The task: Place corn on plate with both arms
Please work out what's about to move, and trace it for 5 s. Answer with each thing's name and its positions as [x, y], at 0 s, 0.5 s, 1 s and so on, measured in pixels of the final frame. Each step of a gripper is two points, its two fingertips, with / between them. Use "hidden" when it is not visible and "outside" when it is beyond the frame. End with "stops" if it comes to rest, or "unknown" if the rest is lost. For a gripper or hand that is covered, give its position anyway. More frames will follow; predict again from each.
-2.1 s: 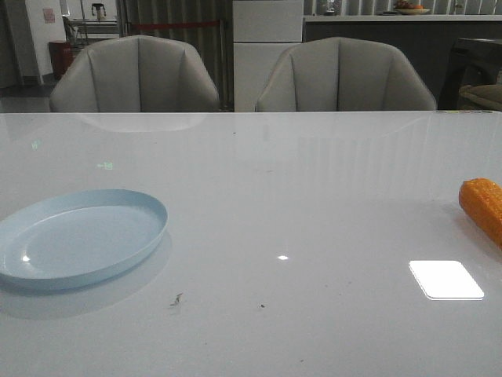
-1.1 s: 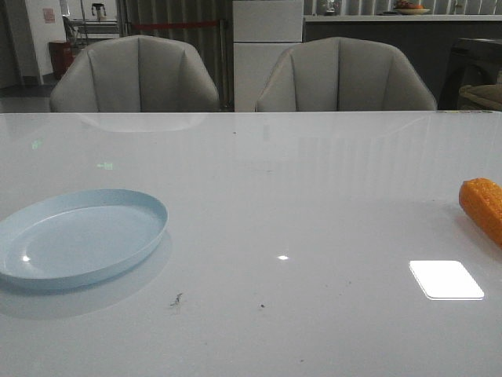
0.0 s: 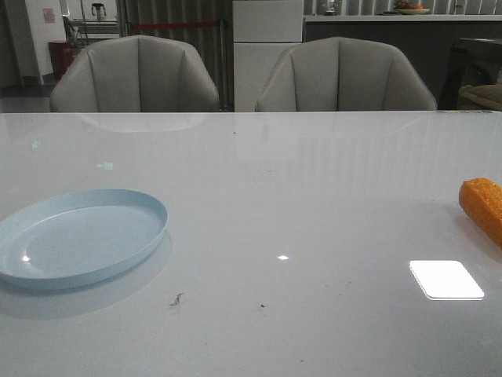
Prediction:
robot's left gripper: outside outside outside outside outside outside outside/[1, 192] outside/[7, 226] outside/[14, 239] outside/[17, 232] outside/[18, 232]

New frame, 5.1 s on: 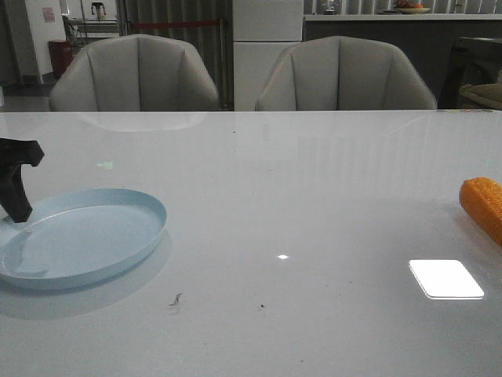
light blue plate: [77, 239] [77, 239] [77, 239] [88, 237] [128, 171] [188, 140] [239, 185] [254, 241] stops
robot's left gripper: outside/[18, 232] outside/[12, 233] [1, 247]/[25, 244] [23, 247]/[35, 245] [41, 155]/[51, 153] [130, 129]/[139, 126] [181, 195]/[190, 192] [180, 225]/[206, 218] [161, 194]/[188, 191] outside outside

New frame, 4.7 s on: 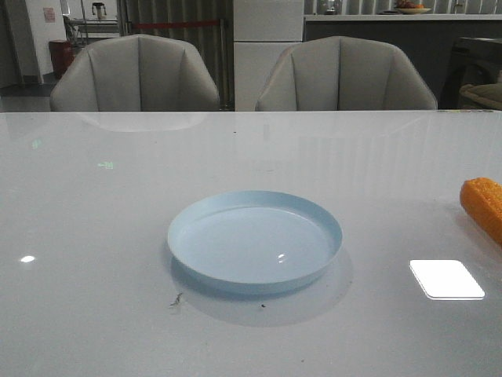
orange corn cob: [499, 216] [499, 216] [499, 216] [500, 216] [500, 216] [438, 176] [320, 155] [299, 186] [291, 207] [281, 225] [282, 225]
robot's right gripper: outside outside [472, 119]/outside [466, 196]/outside [467, 217]/outside [412, 183]/[450, 180] [276, 159]/[311, 152] [251, 193]/[286, 183] [240, 217]/[281, 206] [241, 147]/[286, 140] outside

